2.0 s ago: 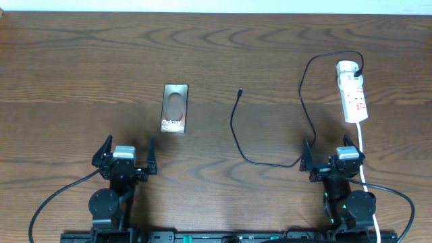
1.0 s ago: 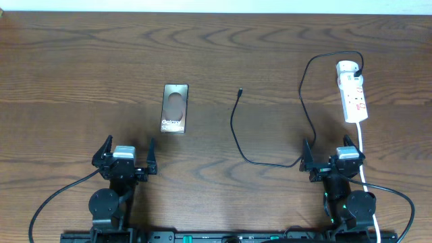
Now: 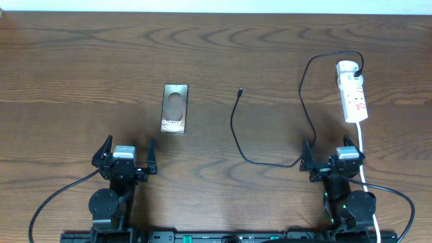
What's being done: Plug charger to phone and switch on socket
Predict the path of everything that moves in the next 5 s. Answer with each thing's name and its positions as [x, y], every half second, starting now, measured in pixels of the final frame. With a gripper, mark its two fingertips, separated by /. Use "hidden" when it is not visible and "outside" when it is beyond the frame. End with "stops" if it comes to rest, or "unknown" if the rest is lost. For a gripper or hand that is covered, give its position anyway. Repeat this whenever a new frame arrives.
robot's left gripper: [113, 136]/[150, 139] [113, 136]/[150, 139] [113, 136]/[150, 139] [113, 136]/[150, 139] [110, 137]/[148, 139] [110, 137]/[148, 139] [110, 136]/[147, 138] [111, 134]/[148, 136] [112, 134]/[149, 136] [110, 131]/[148, 133] [109, 114]/[147, 116]

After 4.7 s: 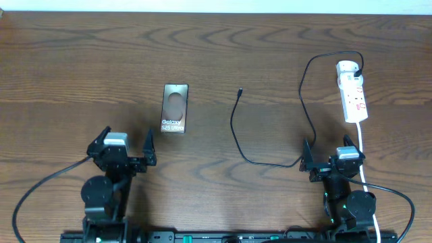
robot's left gripper: [110, 126]/[148, 128] [115, 106]/[151, 110] [119, 89]/[154, 92] [132, 69]/[167, 73] [143, 80]/[174, 81] [145, 78]/[176, 78] [157, 96]/[186, 97] [160, 102]/[188, 105] [161, 101]/[190, 104] [162, 102]/[190, 105] [162, 105]/[190, 107]

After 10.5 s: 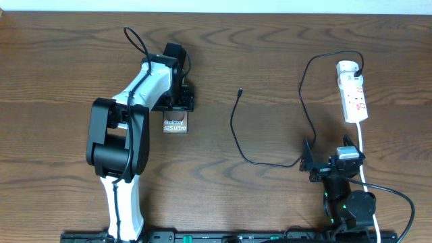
robot's left gripper: [164, 108]/[187, 110] [164, 108]/[187, 110] [164, 108]/[187, 110] [165, 108]/[187, 110] [165, 108]/[187, 110] [166, 108]/[186, 110] [165, 108]/[186, 110] [165, 108]/[186, 110] [165, 107]/[186, 109] [161, 93]/[184, 92] [160, 106]/[181, 97]

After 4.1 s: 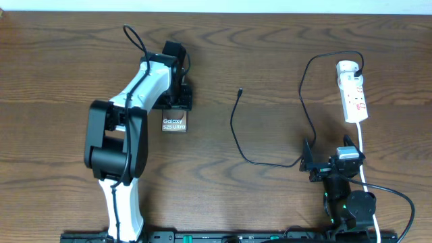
Galaxy smartphone: [175, 107] [177, 107] [178, 107] [180, 107] [198, 106] [214, 104] [218, 103] [216, 103] [211, 104] [205, 105] [202, 106]
robot's left gripper: [165, 105]/[185, 107] [161, 95]/[183, 92] [162, 107]/[183, 97] [170, 110]/[189, 97] [192, 115]/[204, 95] [214, 115]/[222, 92] [216, 115]/[224, 91] [215, 115]/[222, 92] [208, 115]/[216, 93] [199, 115]/[208, 94] [197, 116]/[206, 95]
robot's right gripper: [305, 140]/[342, 136] [305, 140]/[342, 136] [305, 139]/[342, 136] [304, 139]/[341, 136] [305, 139]/[339, 137] [298, 140]/[327, 142] [285, 132]/[312, 134] [272, 93]/[297, 91] [256, 97]/[274, 98] [235, 97]/[250, 100] [217, 101]/[231, 103]

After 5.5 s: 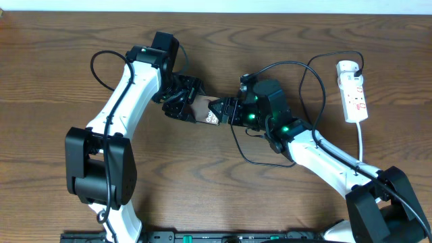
Galaxy smartphone: [200, 109] [200, 109] [201, 110] [203, 112] [205, 113] [204, 115] [204, 116] [198, 124] [190, 134] stops
robot's left gripper: [195, 118]/[204, 97] [193, 118]/[203, 97] [196, 120]/[207, 99] [196, 120]/[207, 100] [199, 121]/[210, 101] [198, 125]/[209, 105] [198, 125]/[209, 105] [197, 125]/[209, 105] [203, 114]/[204, 113] [203, 114]/[204, 113] [187, 112]/[188, 111]
robot's right gripper: [210, 105]/[224, 108] [207, 107]/[222, 110] [207, 111]/[221, 115] [206, 112]/[220, 115] [207, 111]/[220, 115] [204, 111]/[216, 114] [204, 113]/[212, 114] [205, 114]/[210, 115] [208, 115]/[208, 115] [208, 115]/[208, 115] [224, 115]/[224, 115]

